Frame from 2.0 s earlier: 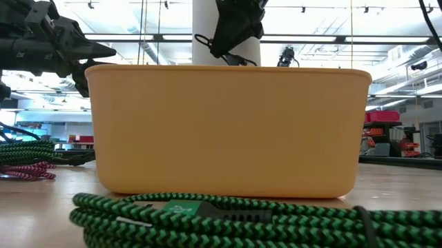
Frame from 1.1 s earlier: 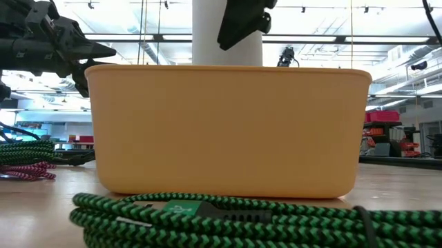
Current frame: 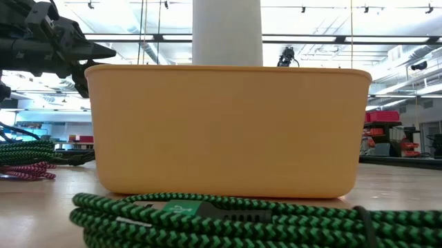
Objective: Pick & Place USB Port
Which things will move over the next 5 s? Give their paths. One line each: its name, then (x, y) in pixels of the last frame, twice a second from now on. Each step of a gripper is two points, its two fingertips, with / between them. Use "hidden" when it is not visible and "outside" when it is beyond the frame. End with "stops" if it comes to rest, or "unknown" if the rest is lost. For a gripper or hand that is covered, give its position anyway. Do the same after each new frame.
yellow plastic bin: (229, 130) (229, 130) (229, 130) (229, 130) (220, 129) (218, 128) (198, 121) (178, 116) (175, 116) (166, 116) (144, 115)
green braided USB cable: (266, 225) (266, 225) (266, 225) (266, 225) (266, 225) (266, 225) (266, 225) (268, 225) (267, 227) (263, 227) (207, 238)

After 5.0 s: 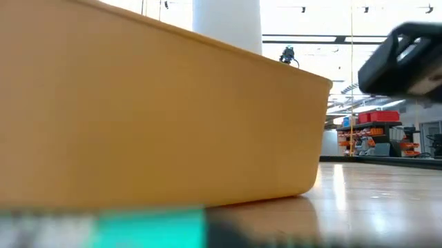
yellow plastic bin: (144, 115) (144, 115) (144, 115) (150, 115) (170, 116) (230, 120) (239, 123) (239, 123) (239, 123) (239, 127) (237, 131)
green braided USB cable: (207, 238) hidden (197, 22) hidden hidden hidden hidden hidden hidden hidden hidden
robot's right gripper: outside outside (269, 8)/(269, 8) (251, 99)/(251, 99) (281, 135)/(281, 135) (326, 131)/(326, 131) (307, 136)/(307, 136) (289, 131)/(289, 131) (305, 139)/(305, 139) (280, 142)/(280, 142) (268, 143)/(269, 143)

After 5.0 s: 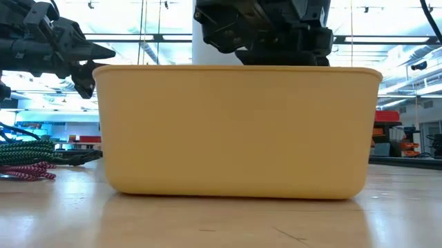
robot's left gripper: (120, 68)/(114, 55) (120, 68)/(114, 55) (120, 68)/(114, 55) (120, 69)/(114, 56) (120, 68)/(114, 55) (108, 67)/(97, 49) (97, 49)/(80, 25) outside outside outside outside
robot's right gripper: (268, 143)/(269, 143) (251, 140)/(258, 139) (226, 51)/(230, 56) outside outside outside outside outside outside outside outside

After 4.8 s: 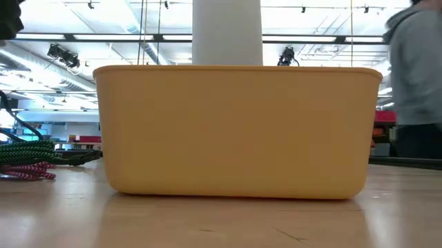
black USB cable: hidden hidden hidden hidden hidden hidden hidden (69, 28) (169, 53) (223, 63) hidden
robot's left gripper: outside outside outside outside outside outside outside (52, 44)/(50, 43) (187, 60)/(187, 60) (232, 71)/(232, 71) (243, 70)/(243, 69)

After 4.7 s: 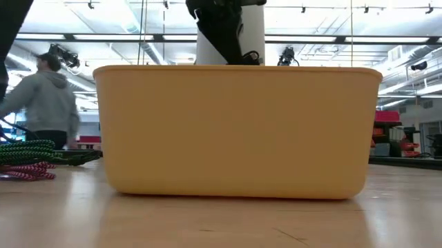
green braided USB cable: (21, 152) (21, 152) (21, 152) (21, 152) (21, 152) (21, 152) (21, 152) (21, 152) (27, 140) (57, 79) (87, 18)
robot's left gripper: (242, 70)/(242, 70) (238, 73)/(238, 72) (234, 75)/(234, 74) (227, 58)/(225, 51) outside (26, 73)/(6, 71) outside outside outside outside (96, 15)/(95, 14)

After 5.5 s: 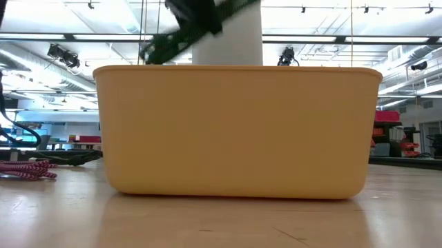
green braided USB cable: (200, 26) (231, 55) hidden hidden hidden hidden hidden hidden hidden hidden hidden
pink braided USB cable: (23, 169) (23, 169) (23, 169) (23, 169) (23, 169) (23, 169) (31, 168) (43, 164) (46, 130) hidden (204, 20)
robot's left gripper: (218, 32)/(217, 30) (221, 80)/(219, 76) (174, 67)/(163, 52) (89, 12)/(65, 1) (48, 81)/(22, 80) (4, 161)/outside (29, 167)/(6, 172) (32, 183)/(31, 183) (53, 98)/(52, 98) outside (241, 2)/(241, 0)

